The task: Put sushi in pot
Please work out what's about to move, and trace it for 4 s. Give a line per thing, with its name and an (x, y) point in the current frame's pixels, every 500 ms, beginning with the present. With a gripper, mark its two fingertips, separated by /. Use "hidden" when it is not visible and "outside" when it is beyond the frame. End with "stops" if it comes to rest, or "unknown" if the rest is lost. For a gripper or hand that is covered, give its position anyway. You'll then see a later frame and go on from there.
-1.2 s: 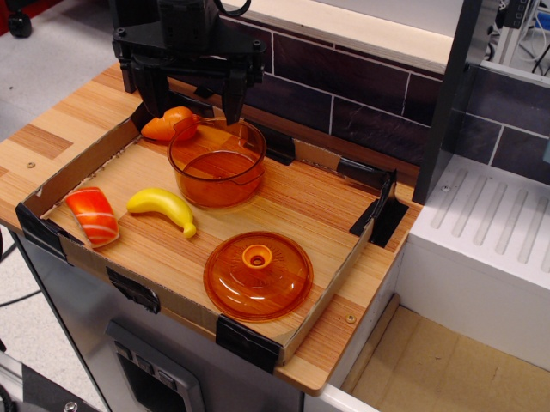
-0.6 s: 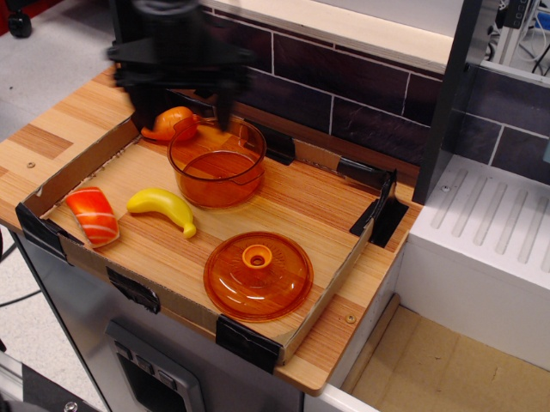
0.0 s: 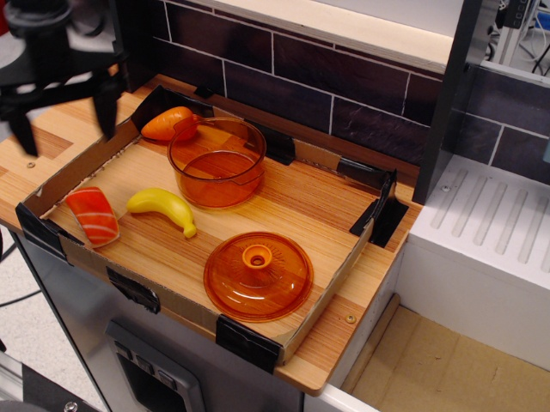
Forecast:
salmon sushi toy: (93, 217) (93, 217) (93, 217) (91, 217) (88, 217) (97, 169) (168, 117) (217, 144) (213, 165)
black robot gripper: (32, 155)/(108, 139) (37, 191)/(109, 172) (44, 210)/(114, 191) (52, 220)/(114, 205) (61, 226)/(110, 215) (71, 180)/(118, 163) (140, 128)/(182, 107) (195, 148)/(235, 131) (194, 154)/(239, 137)

